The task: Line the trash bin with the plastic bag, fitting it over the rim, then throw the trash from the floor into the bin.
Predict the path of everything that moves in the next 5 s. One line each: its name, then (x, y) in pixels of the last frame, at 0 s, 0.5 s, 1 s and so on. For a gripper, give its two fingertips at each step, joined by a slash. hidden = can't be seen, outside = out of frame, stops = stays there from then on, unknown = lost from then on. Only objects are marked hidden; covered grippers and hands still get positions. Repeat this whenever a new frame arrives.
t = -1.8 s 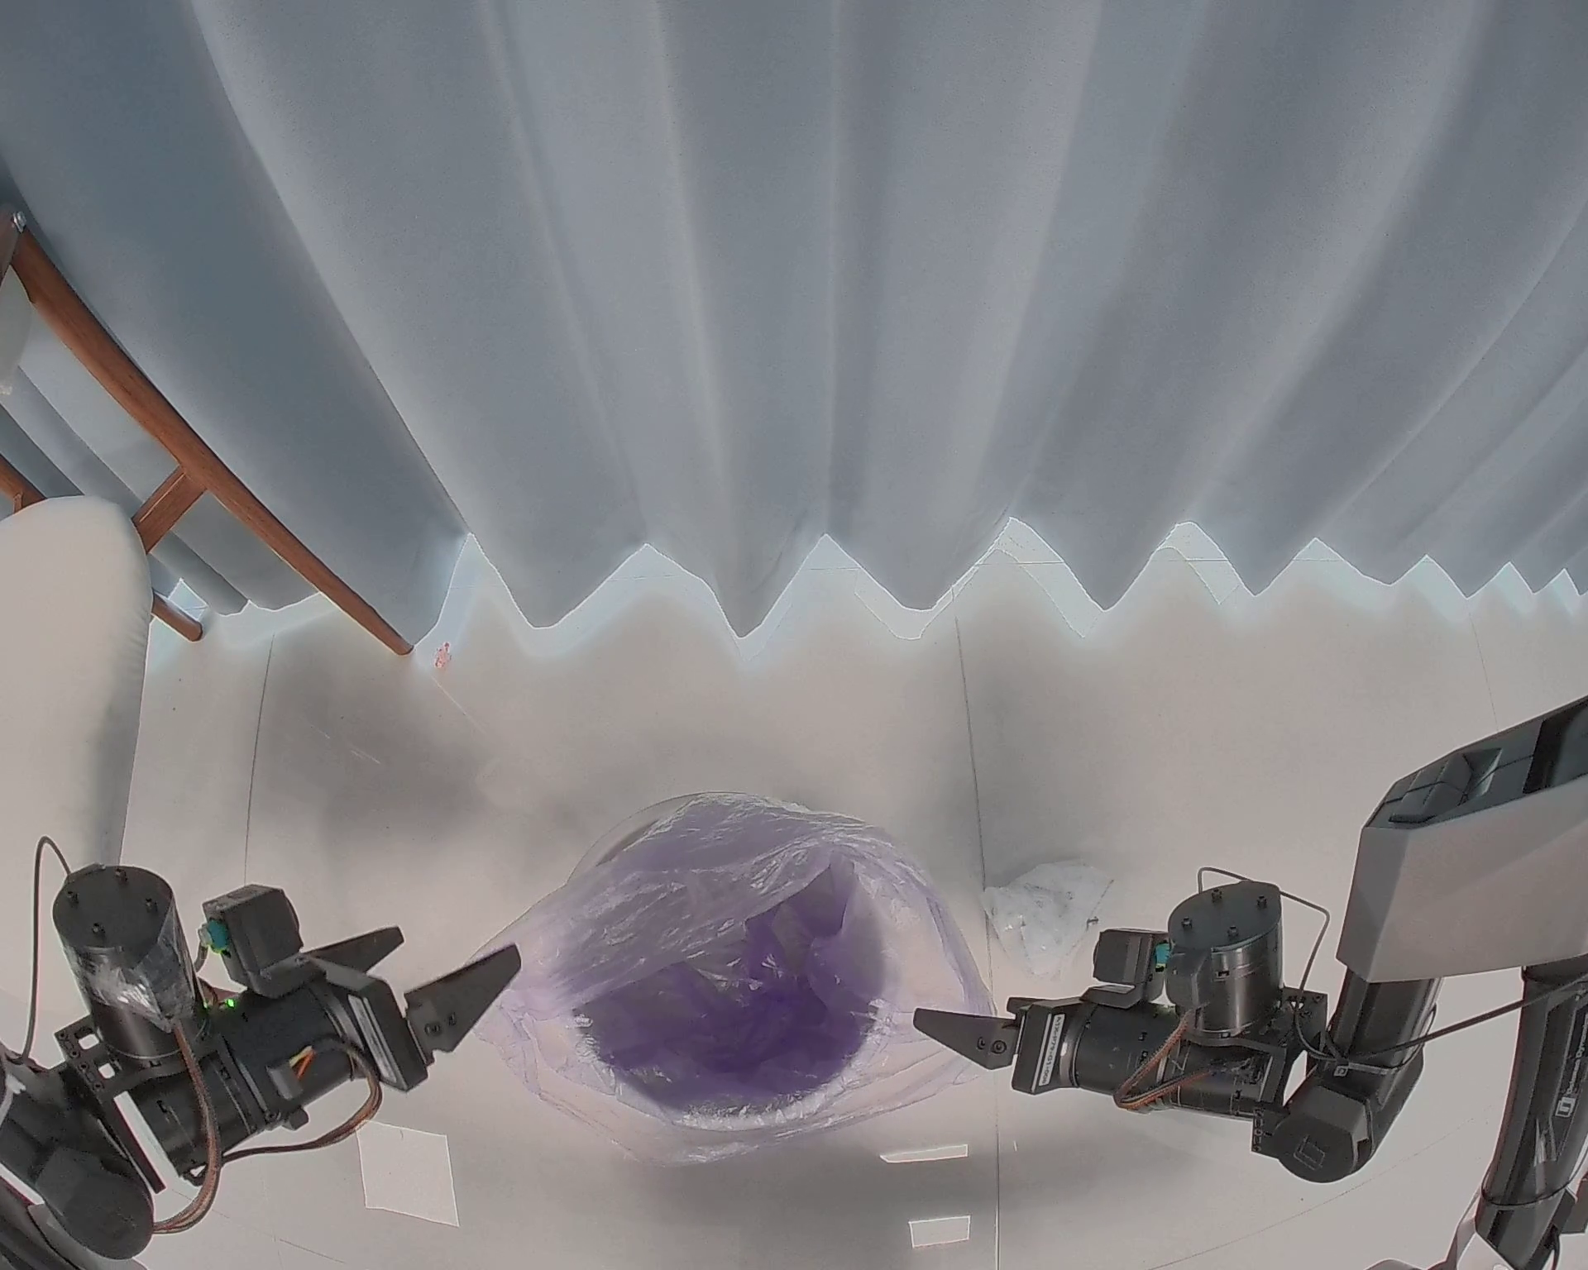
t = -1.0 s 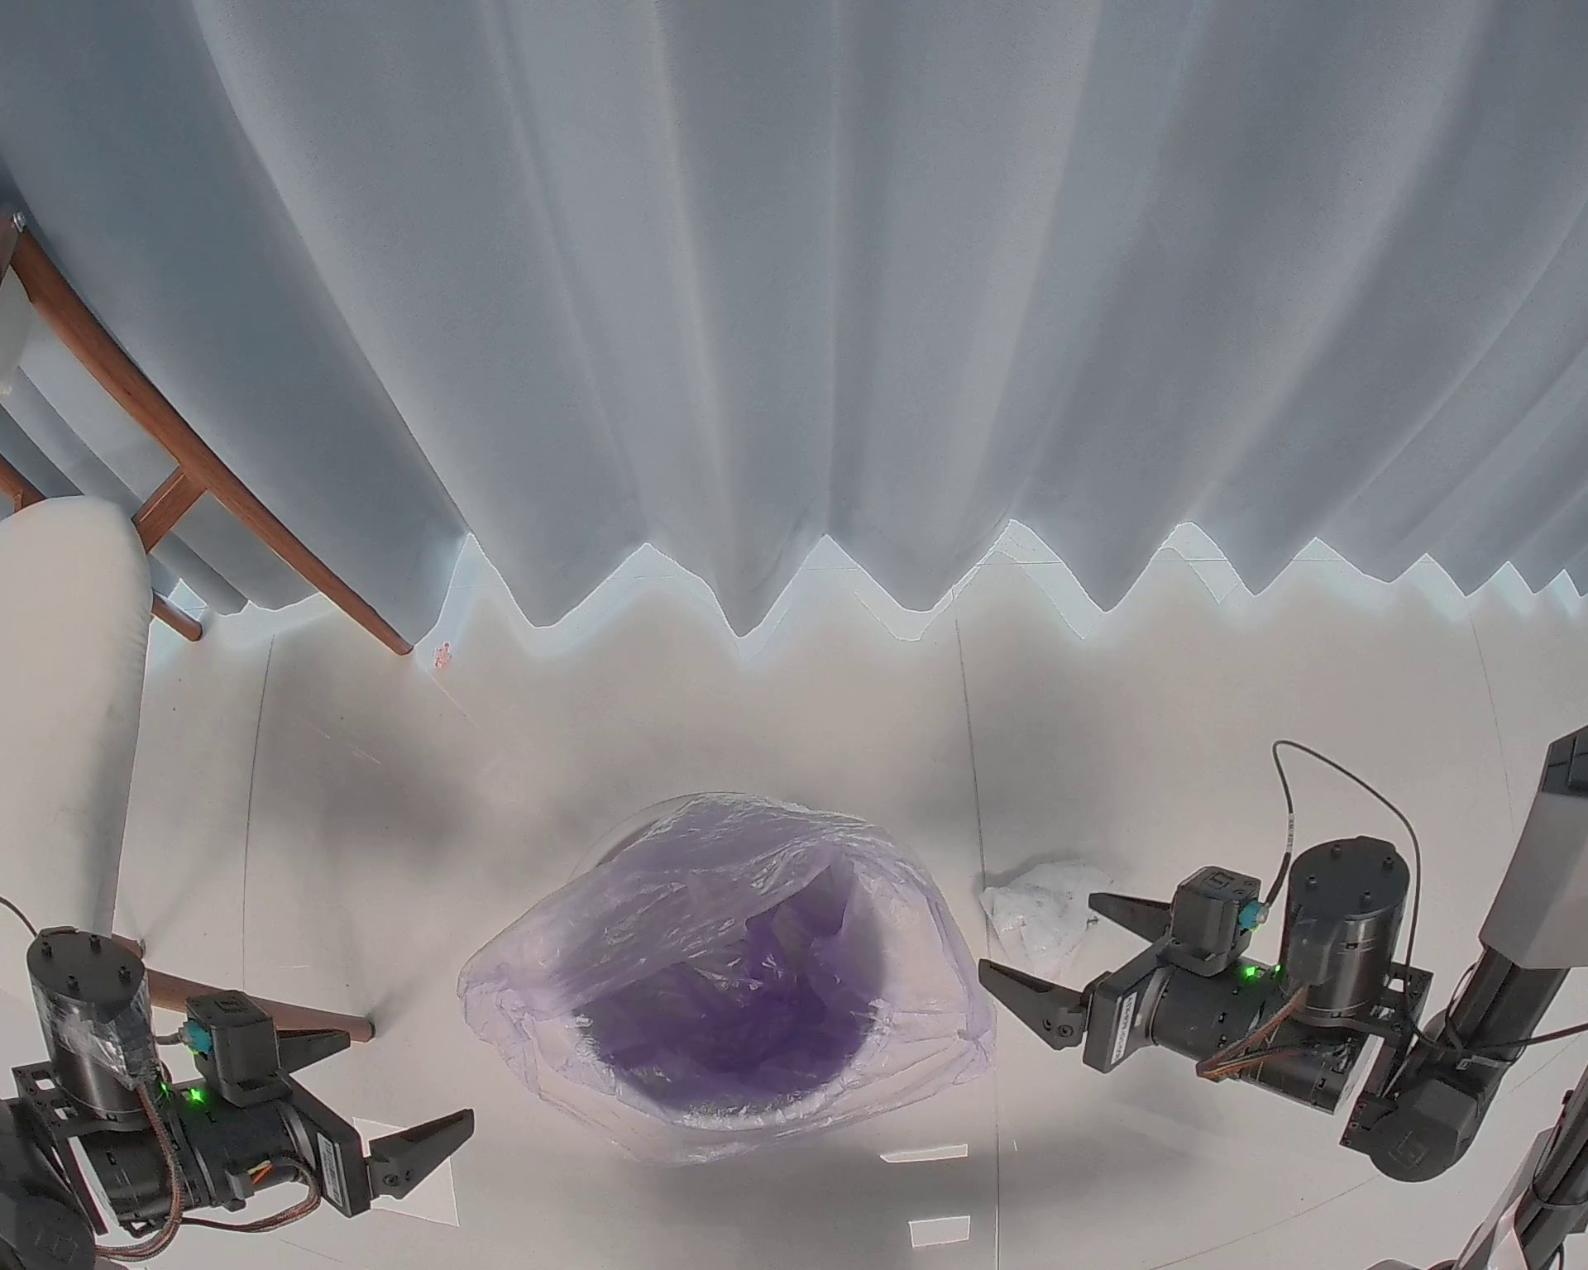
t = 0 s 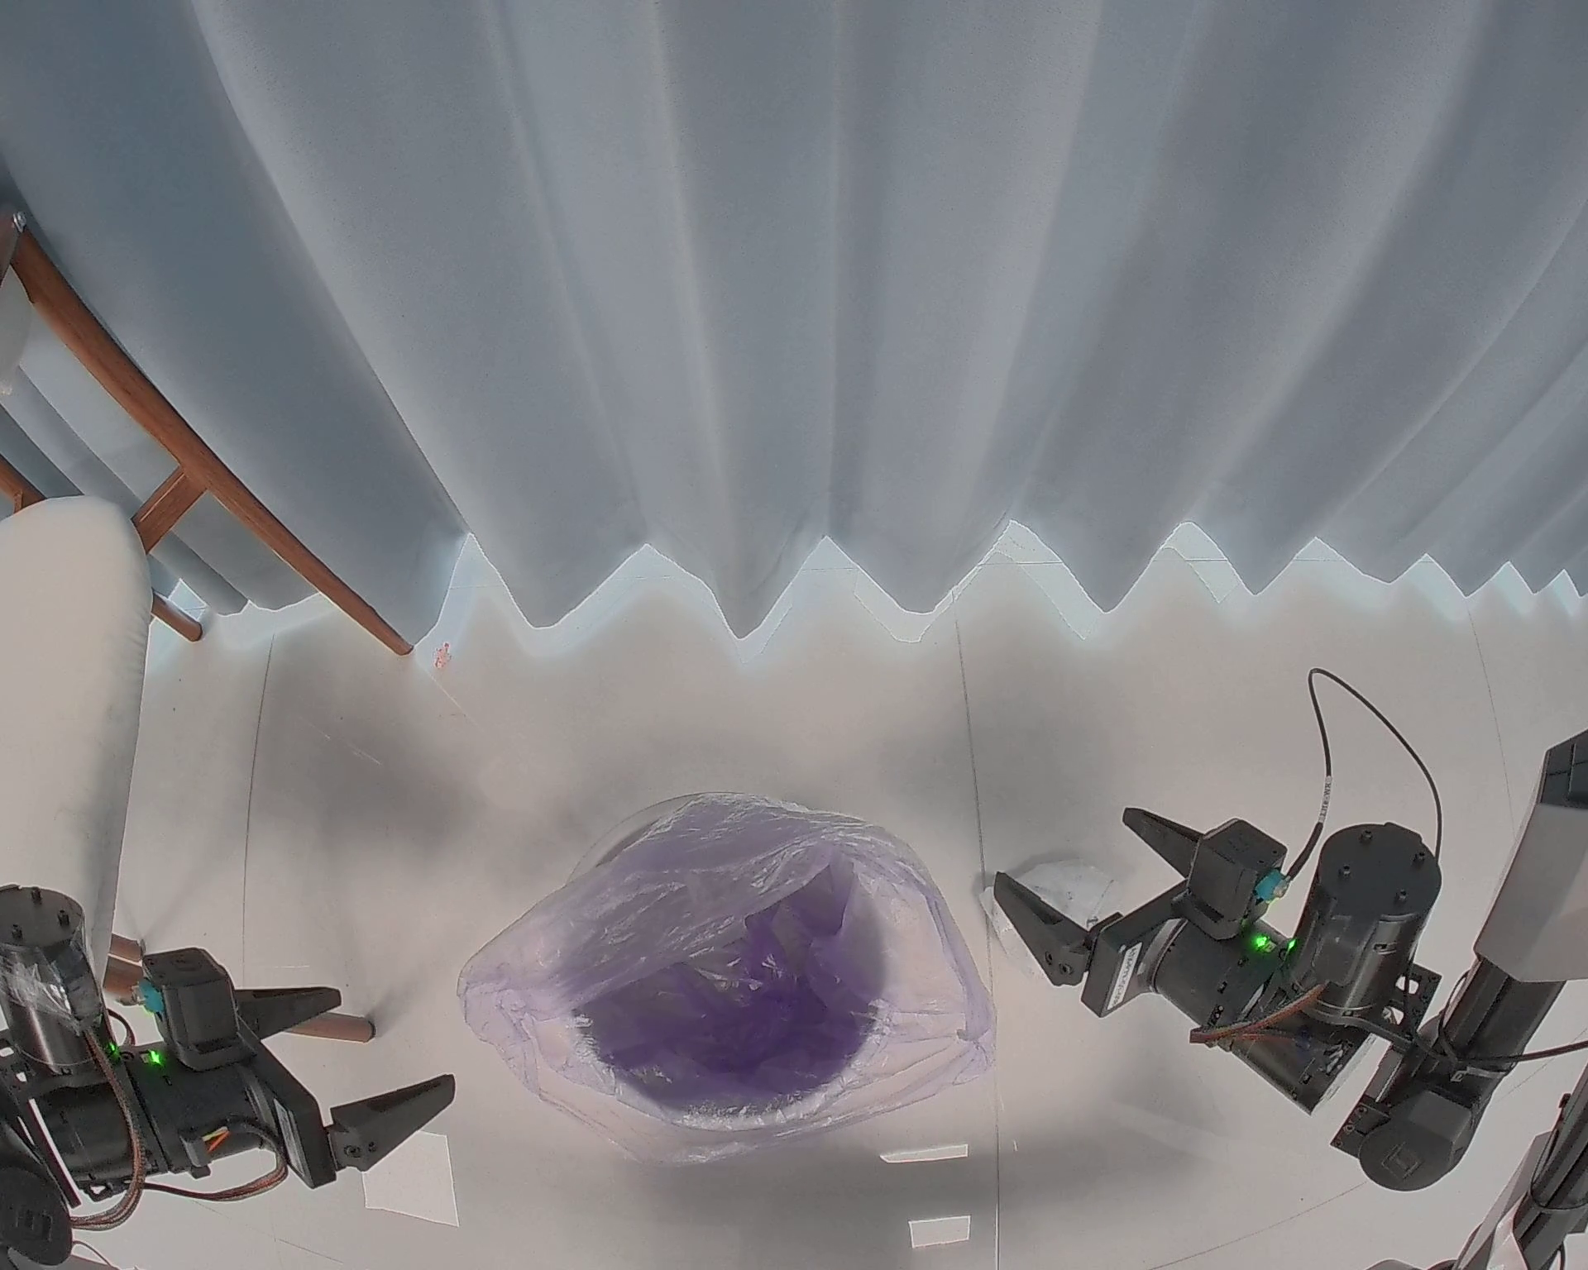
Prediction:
purple plastic bag: (730, 977) (730, 977) (730, 977) (730, 977) (730, 977) (730, 975) (730, 973) (730, 968) (729, 949) (727, 925) (727, 930)
robot's left gripper: (340, 997)/(447, 1083) (366, 962)/(469, 1077) (466, 905)/(556, 1029) (529, 839)/(611, 957) (561, 812)/(640, 931) (569, 830)/(632, 928) (582, 871)/(586, 876) (591, 837)/(595, 841) (605, 826)/(608, 827) (608, 778)/(609, 777) (600, 792)/(602, 790)
robot's right gripper: (1007, 885)/(1131, 825) (989, 867)/(1117, 814) (1000, 861)/(1128, 801) (1009, 981)/(1121, 872) (934, 979)/(1046, 876) (871, 957)/(964, 877) (909, 891)/(916, 887) (897, 897)/(903, 894) (855, 846)/(859, 846) (886, 748)/(889, 750) (901, 731)/(904, 733)

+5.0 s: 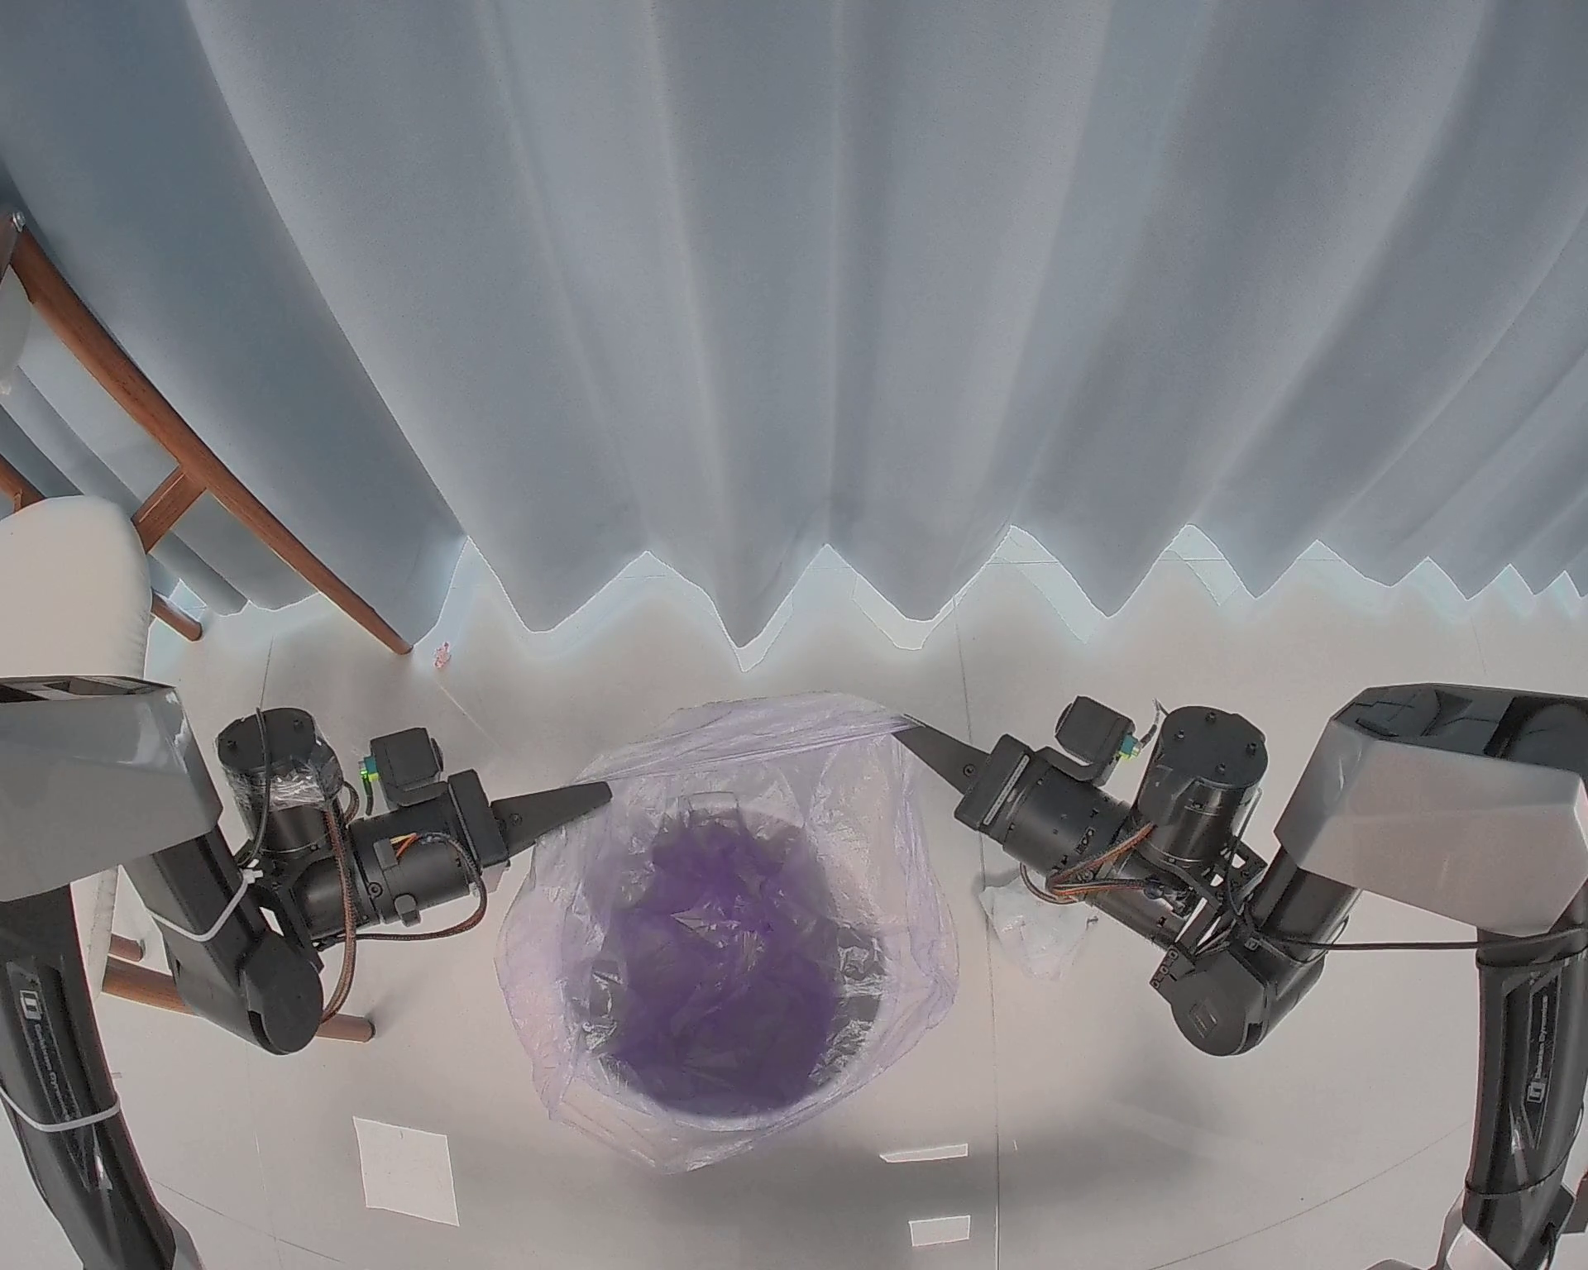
purple plastic bag: (727, 930) (730, 935) (730, 943) (730, 955) (728, 967) stops
robot's left gripper: (600, 792)/(602, 790) (597, 775)/(598, 773) (602, 770)/(604, 767) (609, 801)/(610, 798) (599, 815)/(600, 811) (582, 817)/(584, 807) (570, 854)/(577, 777) (547, 830)/(551, 749) (542, 905)/(576, 865) (521, 955)/(559, 917) (528, 942)/(530, 940)
robot's right gripper: (901, 731)/(904, 733) (886, 755)/(889, 756) (870, 767)/(874, 769) (868, 801)/(872, 802) (871, 830)/(875, 831) (864, 835)/(893, 848) (911, 789)/(956, 845) (960, 827)/(1019, 867) (961, 829)/(1020, 870) (951, 846)/(1012, 885) (952, 857)/(1013, 895)

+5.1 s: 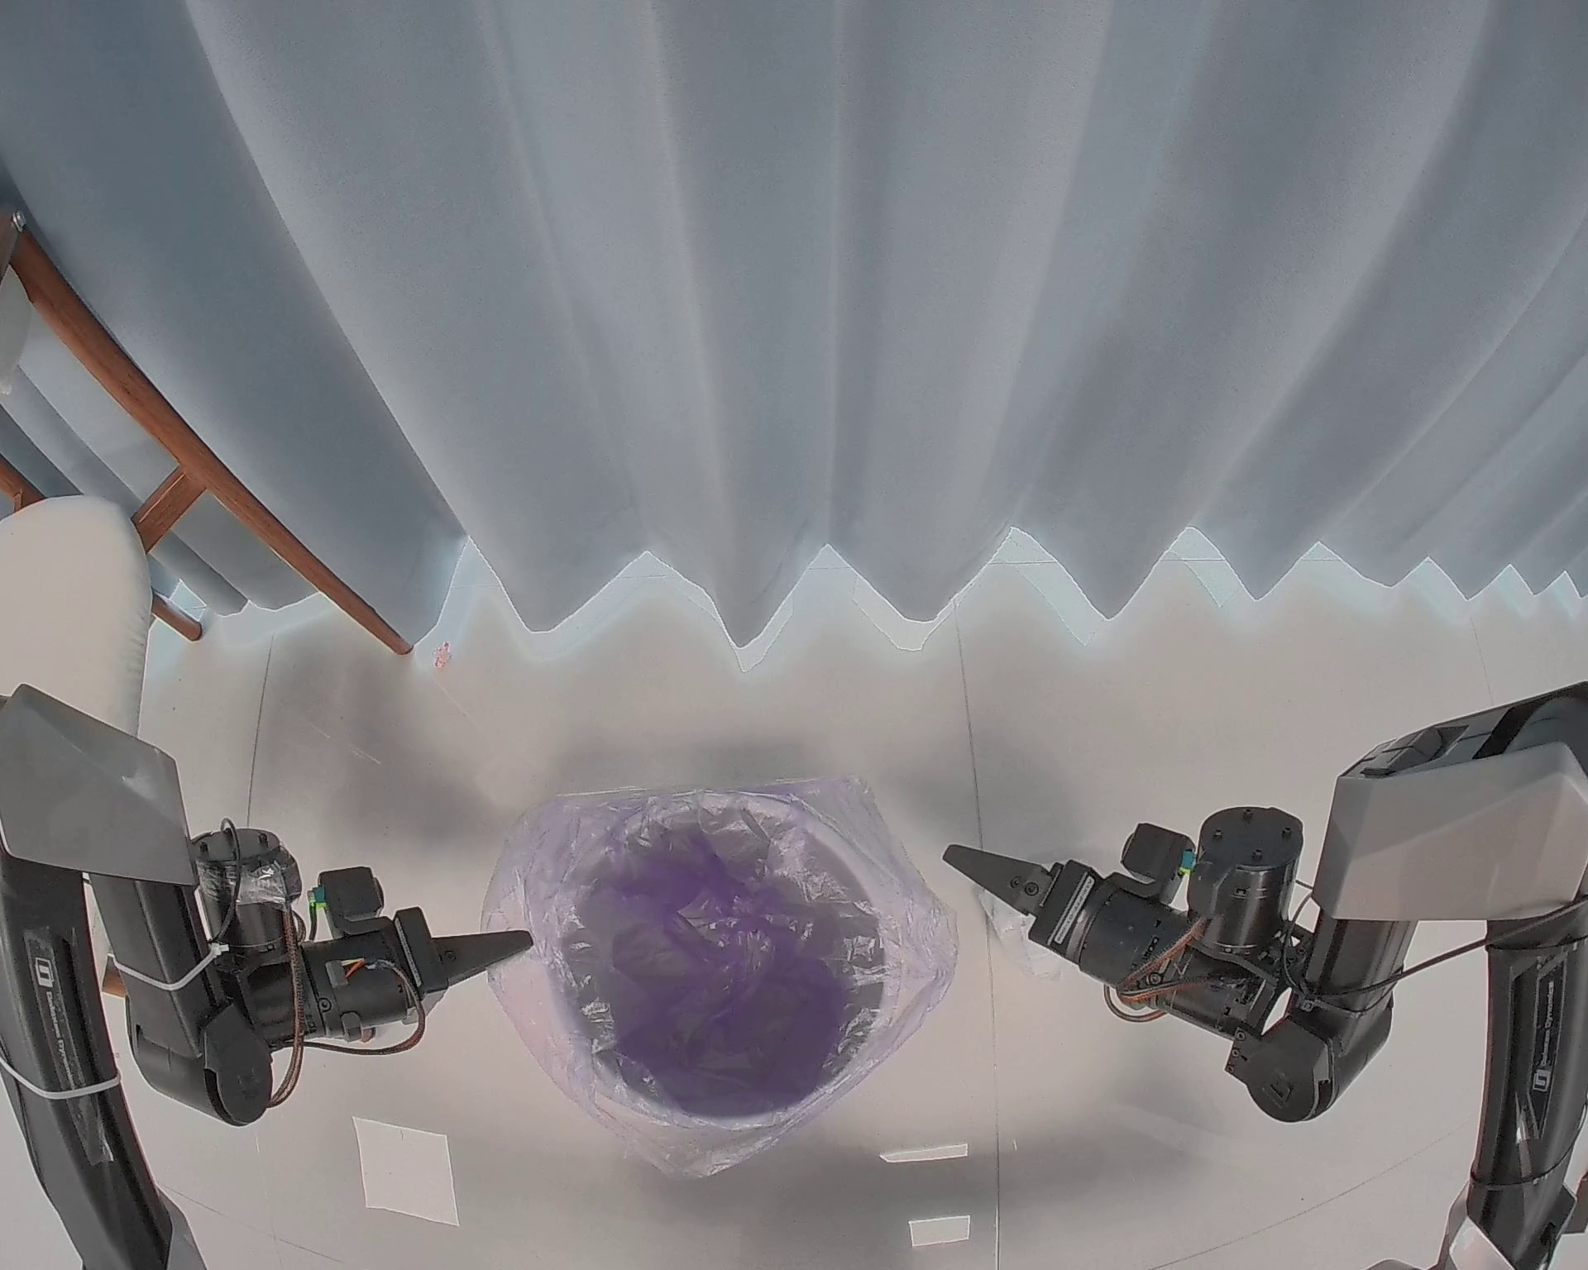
purple plastic bag: (717, 962) (717, 962) (717, 965) (723, 962) (730, 960) (731, 960) (732, 957) (732, 943) (734, 858) (734, 837) (734, 836)
round trash bin: (724, 962) (724, 962) (724, 962) (724, 962) (724, 962) (724, 962) (724, 959) (724, 943) (724, 854) (724, 832) (724, 831)
crumpled white trash: (1047, 913) (1047, 913) (1047, 913) (1047, 913) (1047, 913) (1047, 913) (1047, 910) (1047, 898) (1043, 834) (1042, 817) (1042, 816)
robot's left gripper: (524, 942)/(526, 940) (525, 952)/(527, 950) (535, 966)/(537, 964) (518, 993)/(520, 991) (513, 1010)/(516, 1010) (489, 1027)/(551, 1022) (454, 975)/(522, 972) (429, 866)/(488, 854) (456, 889)/(516, 881) (517, 959)/(581, 953) (558, 1011)/(625, 1008)
robot's right gripper: (954, 861)/(1016, 900) (911, 921)/(965, 947) (931, 947)/(935, 948) (971, 926)/(976, 927) (971, 940)/(975, 941) (933, 944)/(1003, 963) (957, 905)/(1020, 940) (849, 1056)/(912, 1071) (773, 1036)/(858, 1065) (749, 1014)/(831, 1051) (782, 978)/(863, 1014)

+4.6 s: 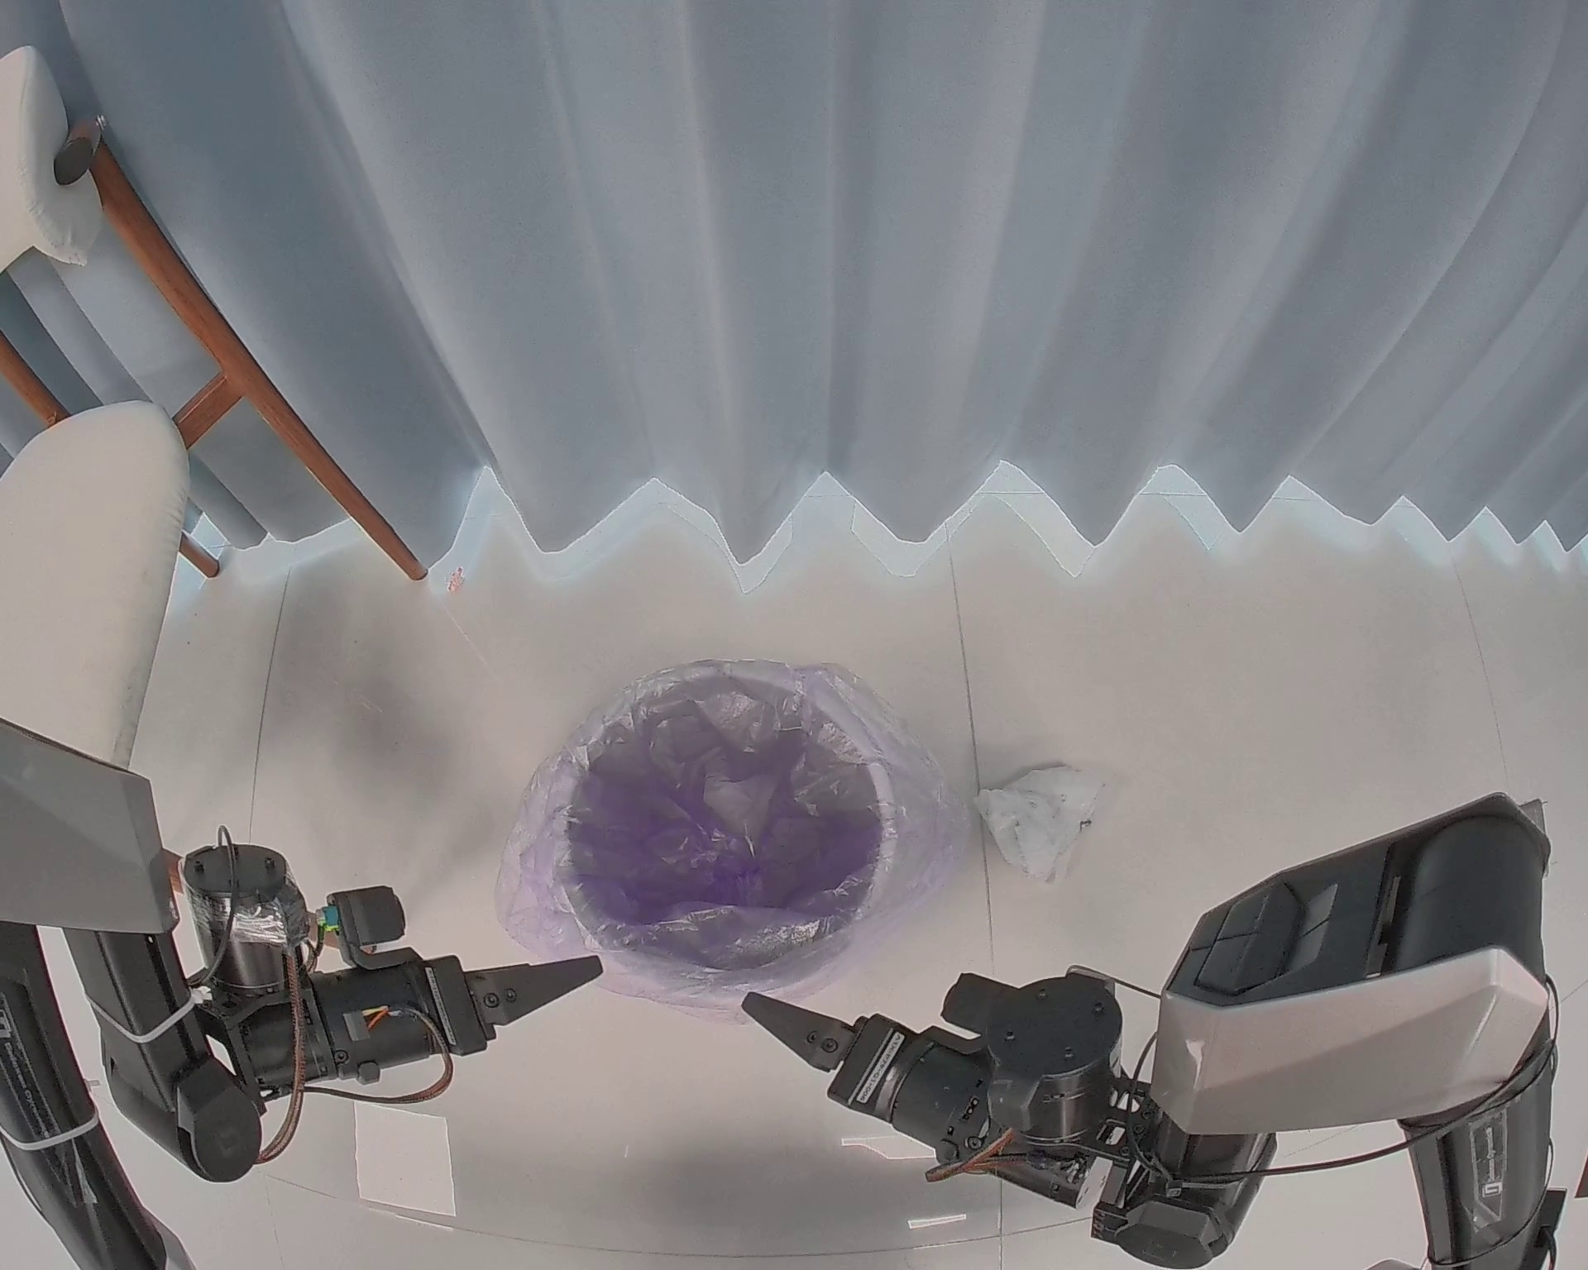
purple plastic bag: (734, 836) (734, 836) (734, 836) (734, 836) (725, 855) (705, 868) (692, 839) stops
round trash bin: (724, 831) (724, 831) (724, 831) (724, 831) (718, 845) (698, 853) (680, 829) stops
robot's left gripper: (529, 972)/(593, 967) (559, 1016)/(625, 1013) (562, 1026)/(629, 1024) (563, 1032)/(631, 1030) (565, 1038)/(634, 1038) (566, 1043)/(634, 1042) (565, 1045)/(634, 1044) (564, 1050)/(635, 1053) (566, 1057)/(637, 1061) (563, 1067)/(636, 1073) (565, 1070)/(637, 1077)
robot's right gripper: (756, 1004)/(837, 1042) (790, 977)/(859, 1009) (828, 996)/(833, 998) (806, 949)/(892, 985) (856, 954)/(861, 957) (855, 980)/(861, 982) (852, 948)/(858, 951) (854, 979)/(861, 981) (854, 966)/(860, 967) (854, 973)/(860, 974) (833, 968)/(884, 979)

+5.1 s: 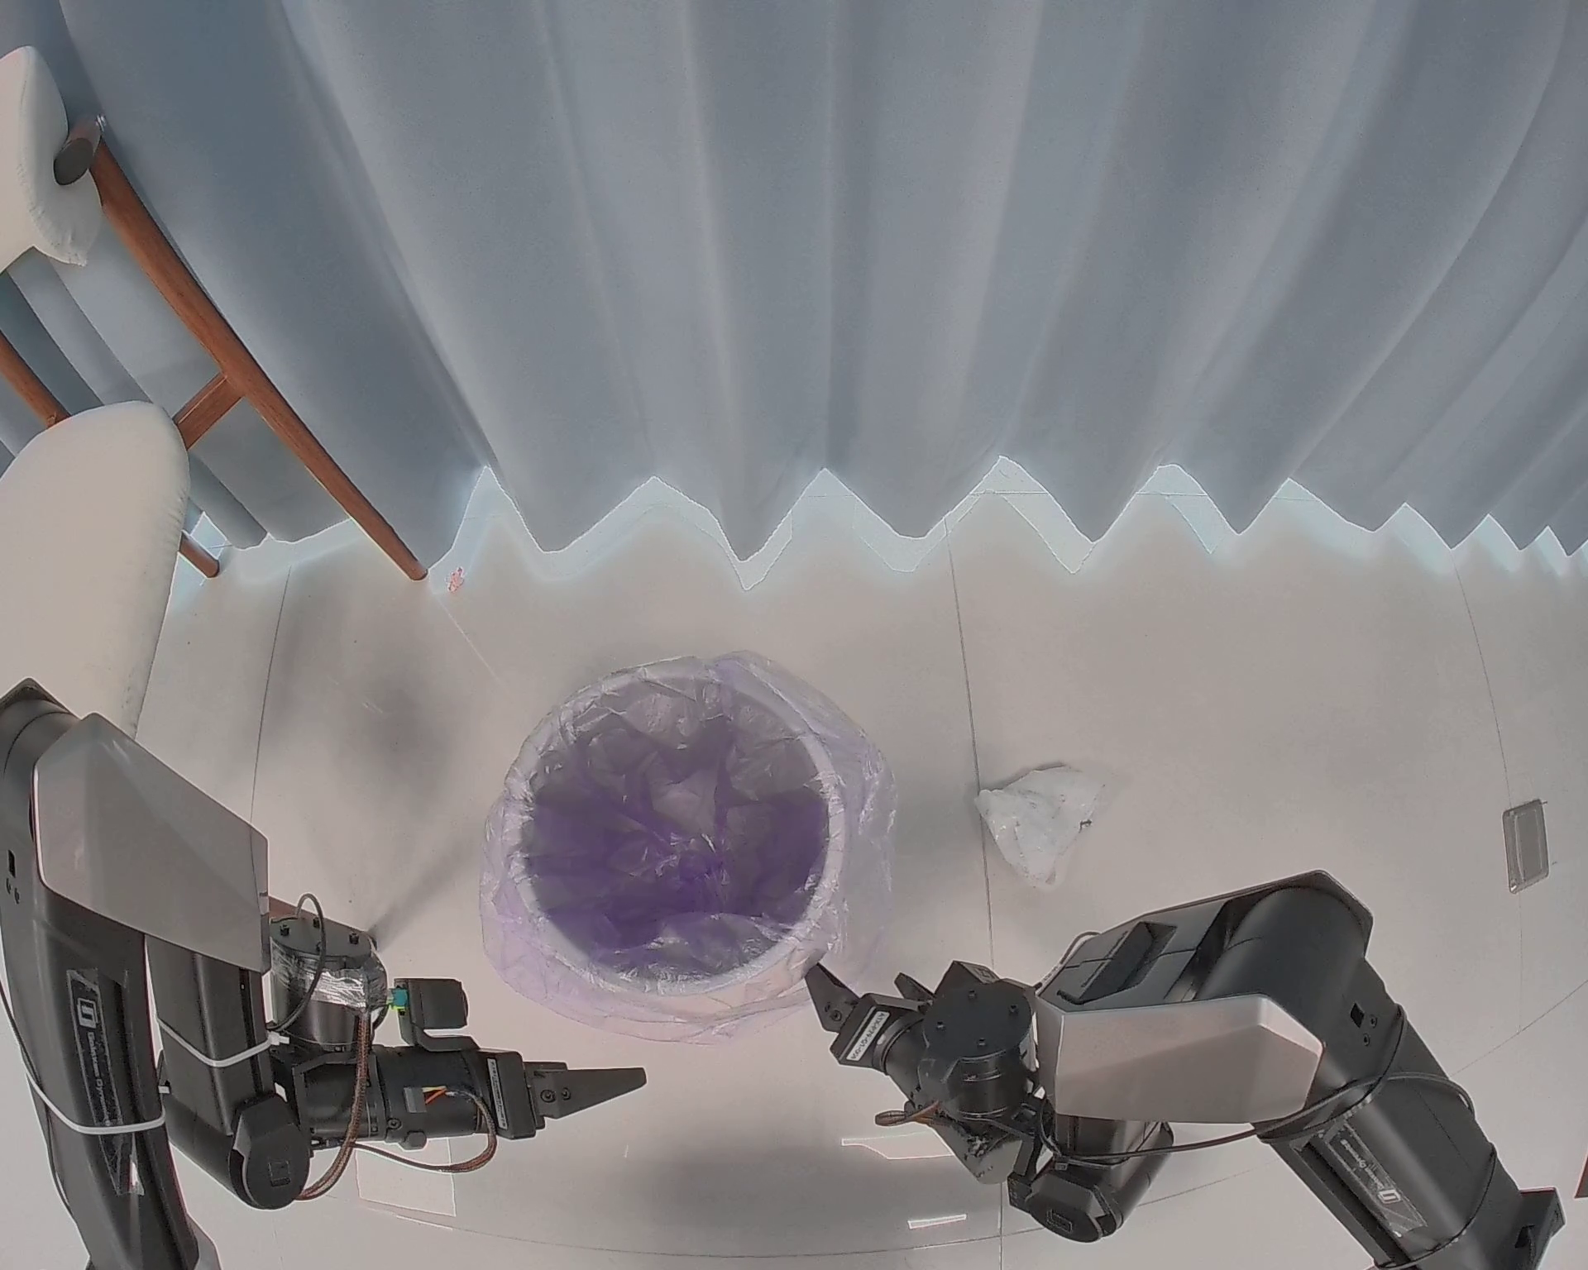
purple plastic bag: (690, 843) (690, 843) (690, 843) (690, 843) (687, 846) (648, 851) stops
round trash bin: (680, 831) (680, 831) (680, 831) (680, 831) (675, 833) (630, 838) stops
crumpled white trash: (1042, 816) (1042, 816) (1042, 816) (1042, 816) (1037, 819) (1005, 826) (1012, 833) (1010, 836) (1008, 840) (1011, 847) (1014, 854)
robot's left gripper: (565, 1070)/(637, 1077) (560, 1071)/(634, 1084) (506, 947)/(576, 980) (425, 762)/(484, 819) (407, 704)/(460, 761) (368, 641)/(421, 679) (357, 638)/(411, 672) (360, 652)/(415, 687) (356, 646)/(412, 682) (357, 648)/(412, 684) (365, 663)/(422, 697)
robot's right gripper: (817, 966)/(901, 984) (829, 939)/(916, 981) (836, 946)/(915, 996) (827, 921)/(907, 970) (935, 859)/(1035, 894) (953, 786)/(1056, 784) (989, 816)/(1082, 808) (1048, 823)/(1054, 823) (1057, 843)/(1089, 845) (991, 818)/(1097, 817) (968, 801)/(1045, 795)

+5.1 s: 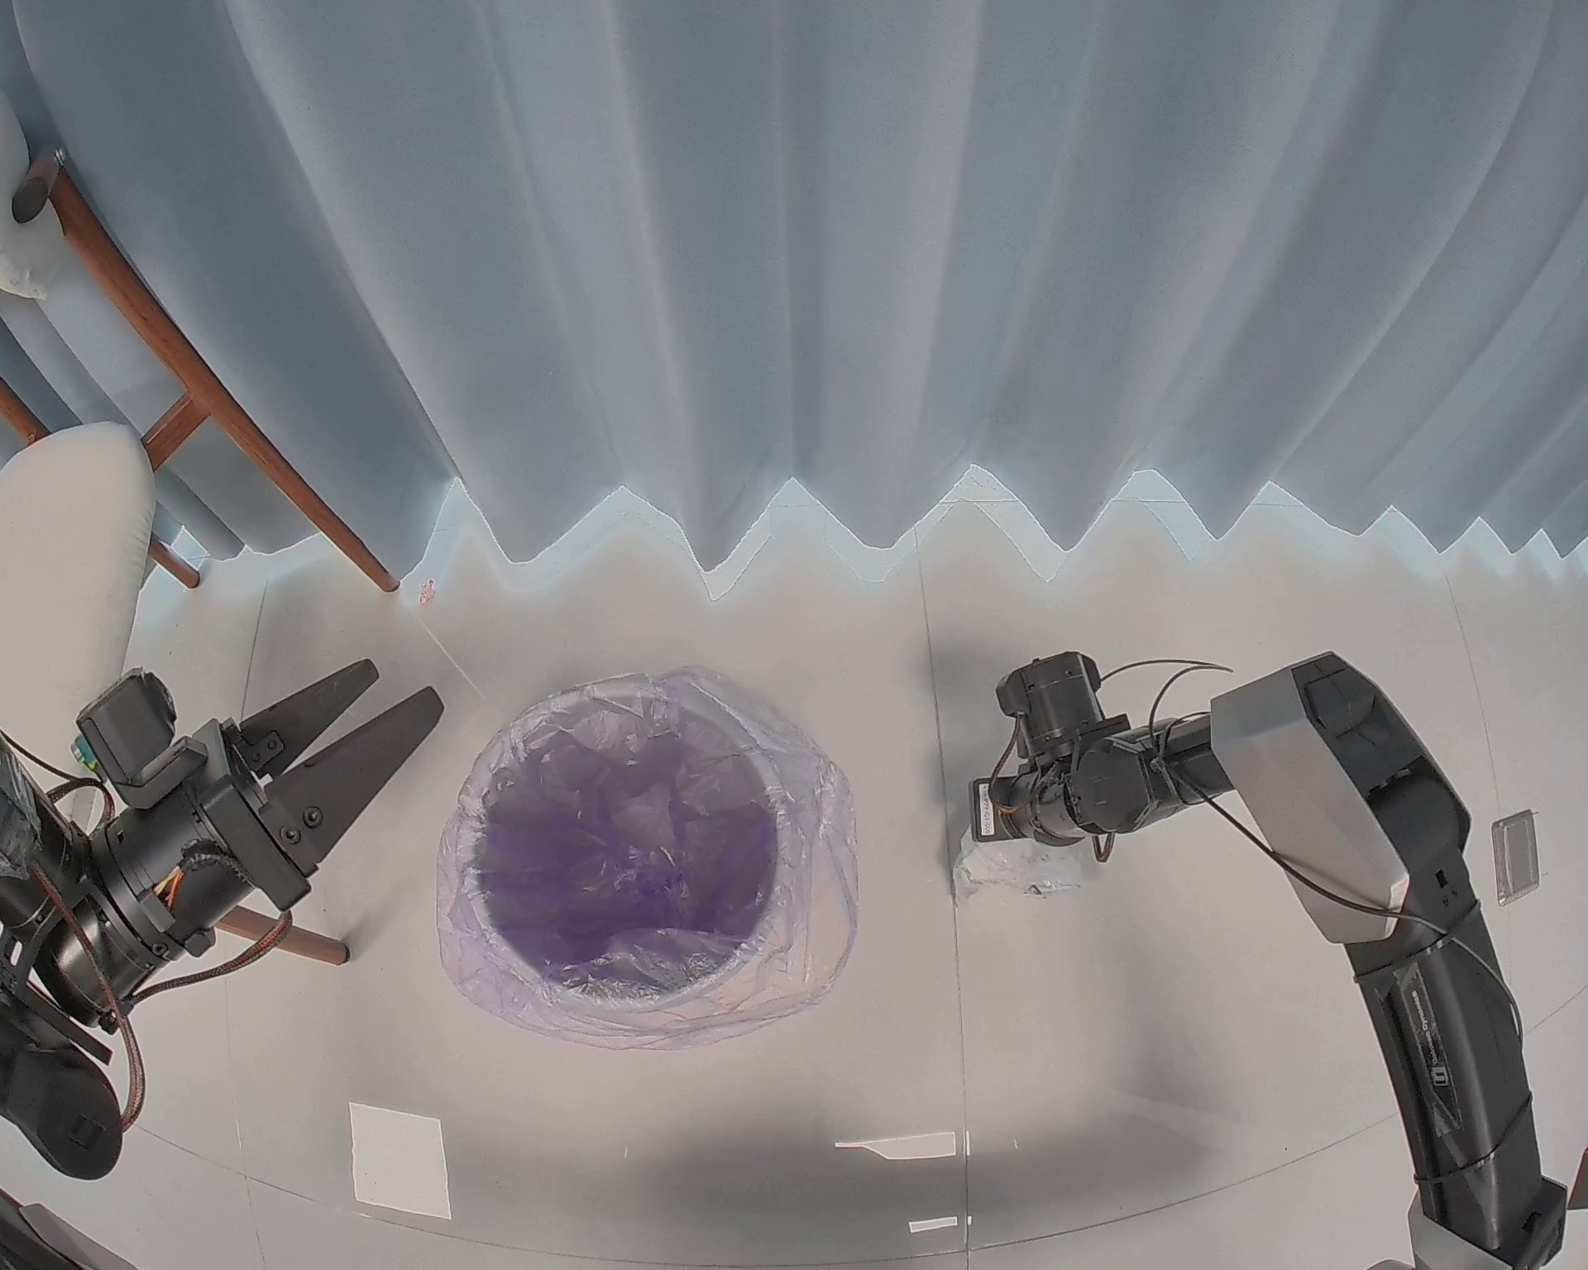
purple plastic bag: (645, 858) (645, 858) (645, 858) (645, 858) (645, 858) (645, 858) (645, 858) (654, 858) (702, 860) (775, 869) (789, 869)
round trash bin: (628, 846) (628, 846) (628, 846) (628, 846) (628, 846) (628, 846) (628, 846) (637, 846) (692, 850) (775, 857) (793, 858)
crumpled white trash: (1015, 856) (1015, 886) (1015, 896) (1030, 900) (1050, 904) (1050, 888) (1037, 858) (918, 789) (763, 817) (739, 828) (757, 856)
robot's left gripper: (367, 667)/(425, 701) (370, 673)/(429, 707) (369, 672)/(428, 706) (343, 622)/(401, 641) (346, 630)/(405, 648) (346, 628)/(405, 646) (343, 621)/(402, 638) (342, 628)/(402, 653) (366, 689)/(417, 743) (407, 722)/(451, 812) (392, 709)/(429, 811)
robot's right gripper: (985, 814)/(1029, 810) (1002, 807)/(1028, 809) (974, 834)/(1073, 810) (983, 888)/(1073, 849) (995, 922)/(1082, 879) (1037, 903)/(1050, 897) (1006, 852)/(1017, 853) (968, 784)/(979, 785) (785, 839)/(798, 837) (740, 845)/(748, 844) (738, 848)/(846, 840)

